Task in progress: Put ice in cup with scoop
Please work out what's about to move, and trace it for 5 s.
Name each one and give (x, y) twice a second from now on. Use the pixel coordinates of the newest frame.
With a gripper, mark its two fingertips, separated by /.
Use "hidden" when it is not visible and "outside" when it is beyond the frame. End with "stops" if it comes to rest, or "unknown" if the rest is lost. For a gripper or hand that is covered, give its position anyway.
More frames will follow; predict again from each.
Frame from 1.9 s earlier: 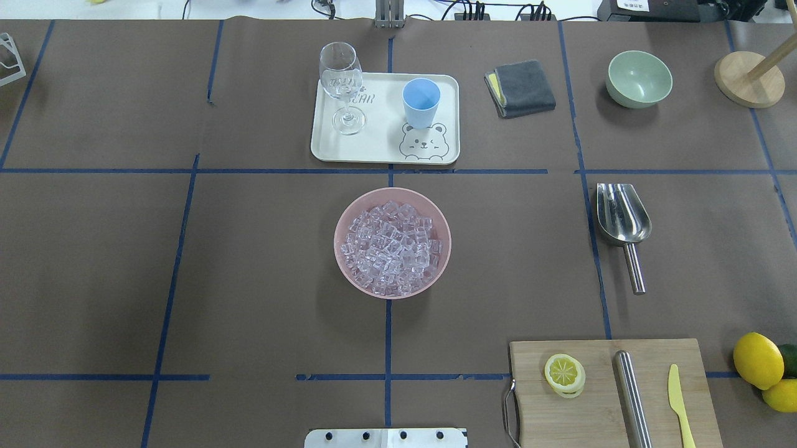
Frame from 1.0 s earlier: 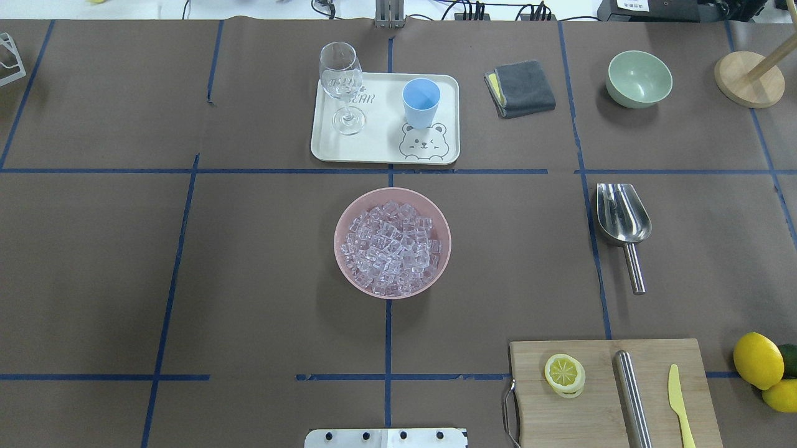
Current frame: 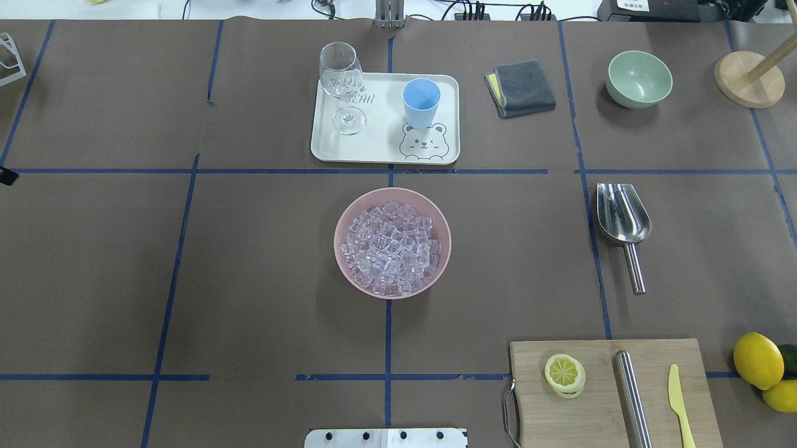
robot's left gripper: outside/(15, 181) (159, 173)/(176, 206) (252, 193)/(263, 236) (293, 215)/(304, 259) (299, 224)/(308, 267) (313, 238)/(315, 283) (320, 240)/(320, 285) (324, 238)/(324, 284) stops
robot's right gripper: outside outside outside (736, 206)/(782, 205) (665, 245)/(711, 250) (631, 269)/(679, 274) (618, 274)/(666, 282) (611, 275)/(658, 281) (609, 277)/(653, 282) (615, 279)/(642, 282) (626, 282)/(638, 283)

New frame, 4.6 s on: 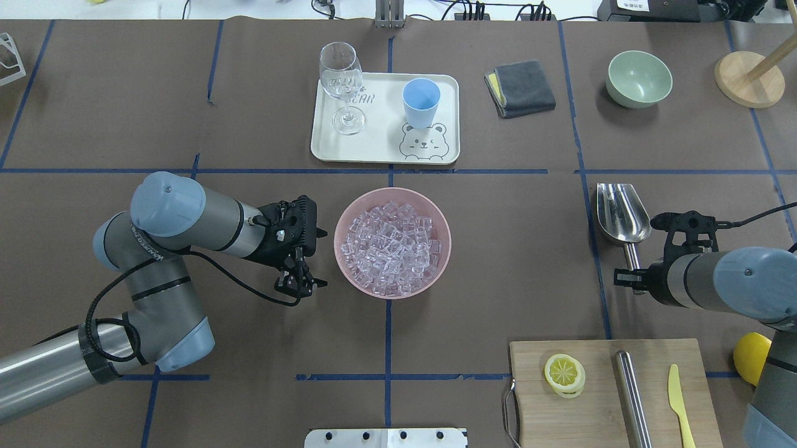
metal scoop: (624, 227) (625, 221) (624, 215) (594, 207) (533, 189) (502, 215) (465, 250) (450, 266) (442, 268) (440, 263) hidden
robot's right gripper: (617, 280)/(639, 282) (627, 282)/(639, 283) (633, 273)/(644, 273) (611, 264)/(622, 262) (559, 244)/(570, 239) (550, 261)/(561, 251) (527, 289)/(535, 277) (509, 291)/(516, 278) (510, 287)/(516, 273) (494, 281)/(499, 266) (484, 272)/(489, 258)

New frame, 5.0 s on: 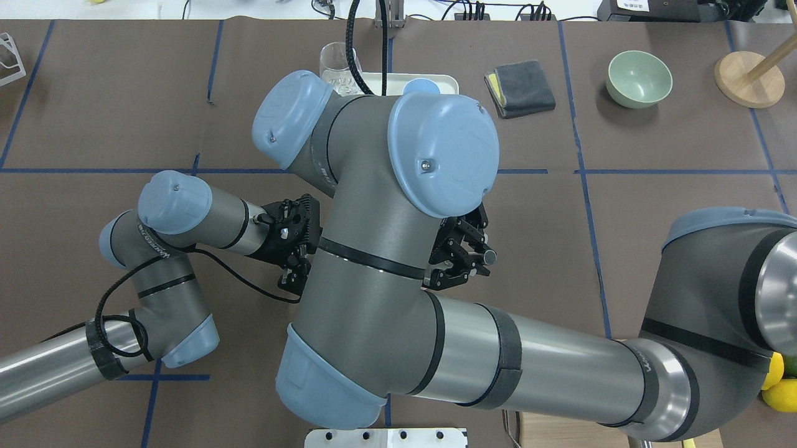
robot's left gripper: (328, 236)/(328, 281) (328, 237)/(328, 282) (329, 236)/(329, 281) (330, 236)/(330, 281) (332, 235)/(333, 280) (334, 234)/(335, 279) (336, 232)/(338, 277) stops
robot's right gripper: (484, 272)/(489, 258) (482, 265)/(487, 252) (468, 259)/(472, 246) (466, 261)/(470, 248) (475, 263)/(480, 252) (481, 267)/(486, 256) (478, 272)/(482, 261) (482, 274)/(486, 264) stops

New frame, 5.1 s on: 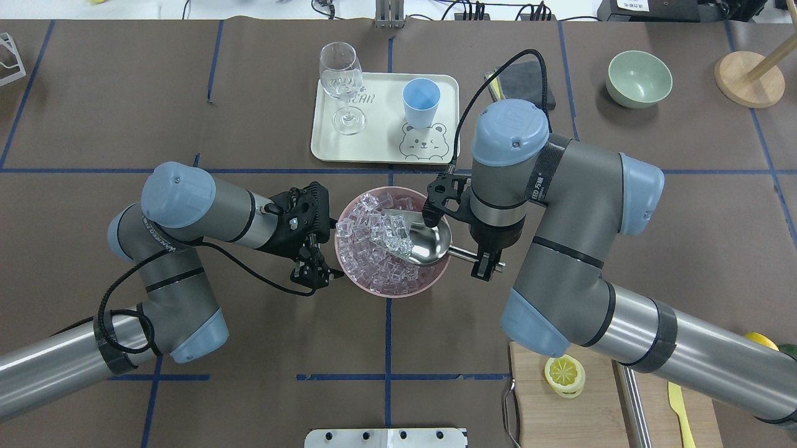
metal scoop: (425, 241) (426, 239) (430, 236) (433, 230) (440, 205) (449, 182) (453, 153) (445, 123) (436, 110) (440, 119) (436, 124)
portion of clear ice cubes: (390, 231) (391, 230) (396, 227) (398, 222) (410, 195) (423, 169) (432, 137) (429, 108) (426, 92) (433, 103) (428, 106)
robot's left gripper: (340, 228)/(343, 273) (340, 227)/(343, 272) (341, 225)/(344, 271) (342, 223)/(344, 269) (340, 218)/(343, 264) (336, 218)/(338, 264) (328, 218)/(331, 263) (321, 219)/(324, 264) stops
robot's right gripper: (486, 275)/(489, 265) (486, 273)/(489, 263) (492, 271)/(495, 261) (496, 268)/(499, 258) (498, 256)/(504, 246) (499, 242)/(507, 234) (487, 216)/(496, 211) (469, 184)/(480, 180) (454, 164)/(465, 161) (460, 174)/(472, 171) (451, 173)/(463, 171)

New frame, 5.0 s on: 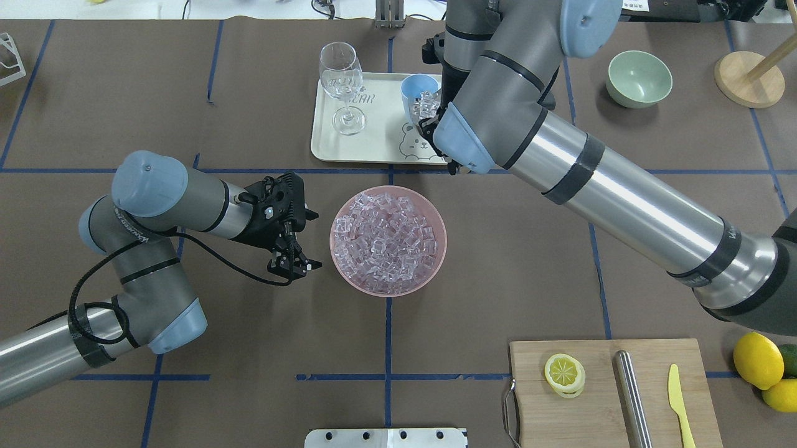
metal scoop: (436, 124) (434, 123) (433, 122) hidden hidden hidden (504, 131) (588, 139) (648, 161) (674, 173) (691, 184)
robot's left gripper: (318, 220)/(320, 265) (318, 220)/(321, 265) (318, 221)/(321, 266) (319, 221)/(321, 266) (319, 221)/(321, 266) (319, 221)/(322, 266) (304, 208)/(309, 252) (226, 169)/(238, 210) (106, 148)/(128, 186) outside/(16, 162) outside
robot's right gripper: (452, 173)/(464, 171) (448, 165)/(460, 164) (449, 165)/(461, 163) (449, 162)/(461, 160) (444, 158)/(457, 156) (453, 162)/(466, 160) (519, 188)/(532, 186) (607, 201)/(620, 199) (666, 226)/(679, 224) (690, 237)/(703, 235) (694, 250)/(706, 250)

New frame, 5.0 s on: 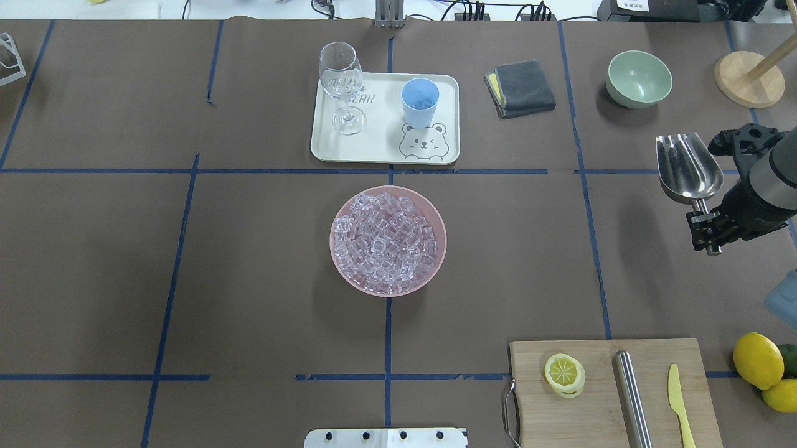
metal scoop: (692, 183) (665, 209) (646, 226) (640, 234) (636, 238) stops
robot's right gripper: (694, 249)/(707, 249) (661, 275)/(673, 276) (649, 288)/(661, 288) (646, 296)/(657, 296) (641, 301)/(652, 300) (636, 300)/(652, 299) (629, 298)/(659, 296) (639, 264)/(690, 265) (712, 222)/(764, 227) (793, 197)/outside outside

